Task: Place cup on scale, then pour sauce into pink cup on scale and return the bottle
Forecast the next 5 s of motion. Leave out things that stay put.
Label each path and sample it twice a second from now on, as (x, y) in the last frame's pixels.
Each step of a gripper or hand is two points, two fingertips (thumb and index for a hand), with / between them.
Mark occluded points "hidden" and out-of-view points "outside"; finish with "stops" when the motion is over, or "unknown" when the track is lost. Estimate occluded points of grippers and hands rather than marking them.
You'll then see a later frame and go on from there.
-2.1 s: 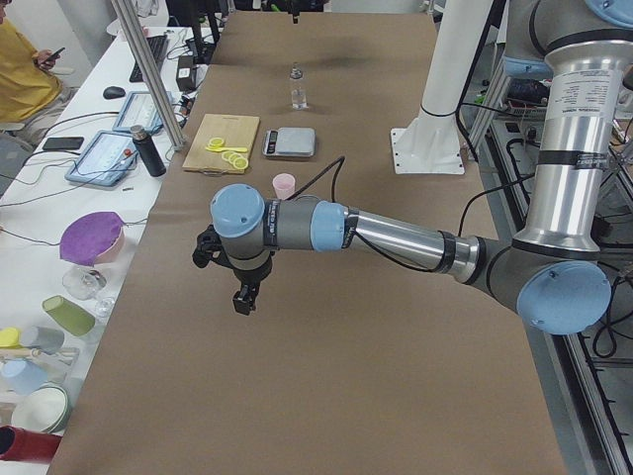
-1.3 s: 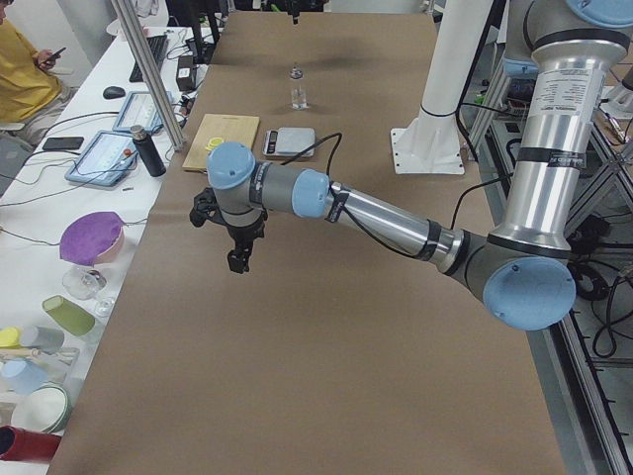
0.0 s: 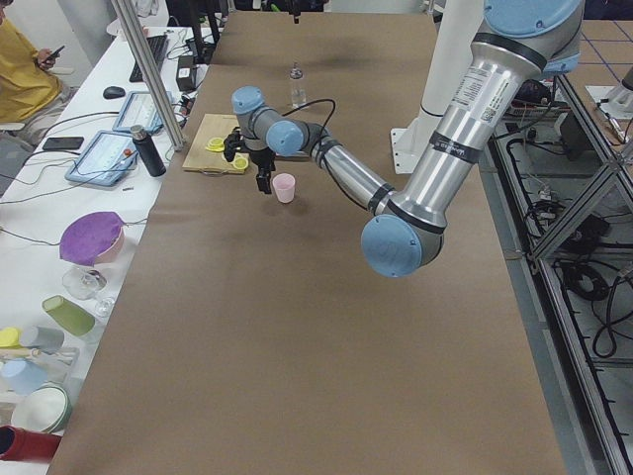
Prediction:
pink plastic cup: (284, 188) (284, 188) (284, 188) (284, 188) (285, 189) (284, 184) (281, 175) (280, 154) (281, 134) (293, 127) (298, 125)
robot's left gripper: (268, 194)/(272, 173) (274, 197)/(278, 176) (281, 193)/(284, 180) (285, 192)/(287, 183) (285, 194)/(287, 187) (285, 194)/(286, 190) (281, 184)/(281, 183) (277, 155)/(277, 155) (292, 131)/(292, 131) (303, 125)/(303, 125) (300, 128)/(300, 128)

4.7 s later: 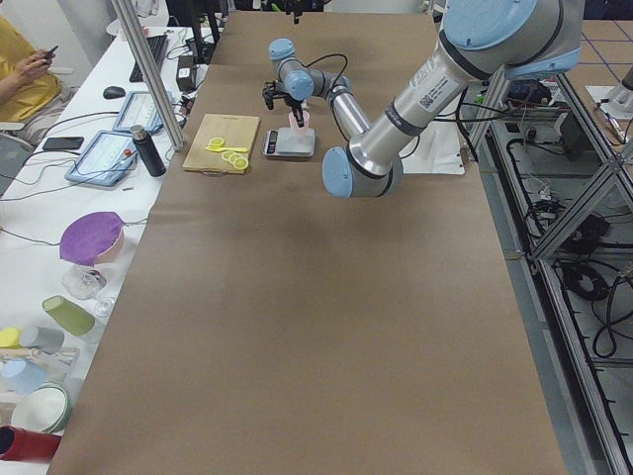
robot's left gripper: (301, 127)/(301, 127) (300, 129)/(300, 129) (298, 132)/(298, 132) (293, 133)/(292, 123) (285, 138)/(283, 119) (271, 142)/(270, 123) (262, 148)/(262, 128) (258, 154)/(259, 134) stops
robot's right gripper: (295, 25)/(287, 17) (297, 31)/(287, 23) (300, 35)/(289, 28) (301, 37)/(290, 31) (301, 40)/(288, 33) (298, 45)/(285, 39) (296, 56)/(283, 51) (299, 65)/(287, 60) (311, 71)/(299, 63) (313, 79)/(302, 69) (313, 83)/(303, 73)

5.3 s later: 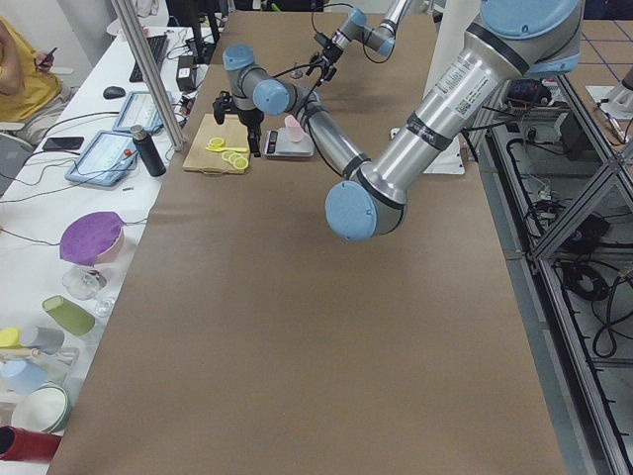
clear glass sauce bottle: (298, 88) (298, 88) (298, 88) (298, 88) (298, 88) (298, 88) (298, 88) (296, 86) (292, 79) (288, 72) (287, 69)
human hand on the left: outside outside outside outside (10, 51)/(15, 51) (20, 53)/(27, 55) (33, 54)/(41, 59) (43, 56)/(52, 63) stops
robot's left gripper: (257, 157)/(258, 137) (258, 158)/(259, 138) (258, 158)/(259, 138) (258, 158)/(259, 139) (258, 159)/(259, 139) (259, 158)/(260, 139) (258, 158)/(260, 138) (258, 158)/(260, 138) (259, 158)/(260, 139) (257, 164)/(260, 143) (243, 189)/(251, 167)
robot's right gripper: (314, 87)/(304, 77) (311, 93)/(301, 83) (308, 92)/(299, 82) (305, 96)/(297, 86) (303, 97)/(295, 88) (300, 99)/(293, 90) (296, 98)/(289, 89) (293, 100)/(286, 91) (289, 97)/(282, 90) (281, 87)/(275, 79) (285, 82)/(278, 70)

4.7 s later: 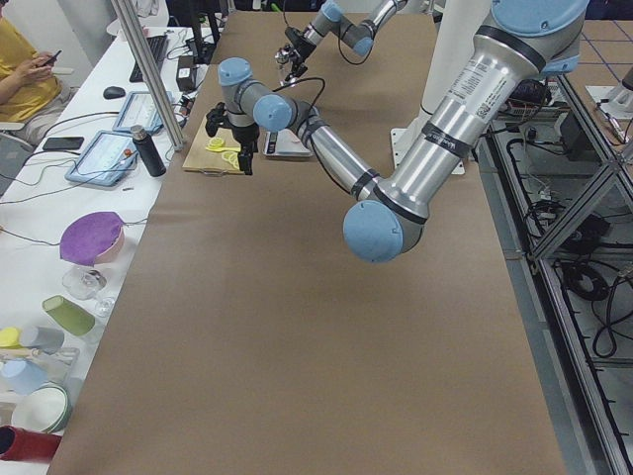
clear glass sauce bottle: (286, 68) (287, 70) (288, 74) (287, 78) (285, 84) stops
robot's left gripper: (250, 173)/(255, 153) (238, 206)/(248, 183) (234, 235)/(249, 210) (234, 247)/(250, 221) stops

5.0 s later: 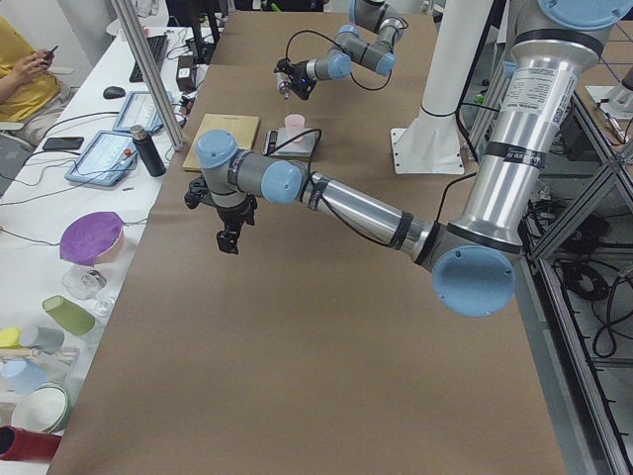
clear glass sauce bottle: (283, 84) (284, 84) (286, 83) (291, 75) (294, 71) (295, 75) (295, 78) (297, 81) (300, 85) stops
robot's left gripper: (235, 252)/(250, 225) (235, 251)/(251, 224) (234, 249)/(250, 223) (233, 245)/(248, 219) (229, 240)/(245, 214) (219, 240)/(237, 215) (213, 237)/(232, 213) stops
robot's right gripper: (283, 81)/(273, 71) (283, 81)/(273, 71) (285, 80)/(276, 68) (294, 81)/(285, 67) (289, 81)/(282, 68) (286, 77)/(282, 67) (288, 83)/(285, 75) (291, 90)/(288, 83) (294, 95)/(291, 87) stops

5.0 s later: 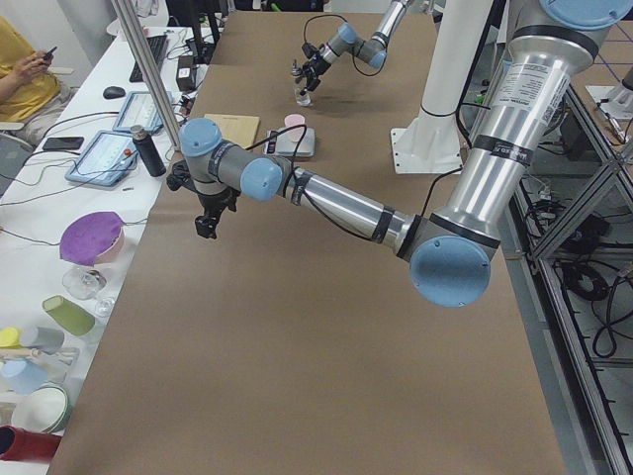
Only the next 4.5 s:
robot's left gripper: (213, 237)/(232, 212) (213, 236)/(232, 212) (213, 236)/(232, 211) (213, 236)/(232, 211) (213, 237)/(232, 212) (215, 241)/(233, 216) (214, 260)/(231, 233) (217, 291)/(235, 261) (229, 311)/(243, 278) (240, 323)/(252, 289)
robot's right gripper: (298, 96)/(293, 85) (302, 94)/(297, 84) (311, 92)/(305, 82) (321, 88)/(315, 78) (320, 76)/(315, 67) (306, 55)/(304, 48) (289, 37)/(289, 27) (283, 19)/(284, 10) (291, 8)/outside (298, 7)/outside

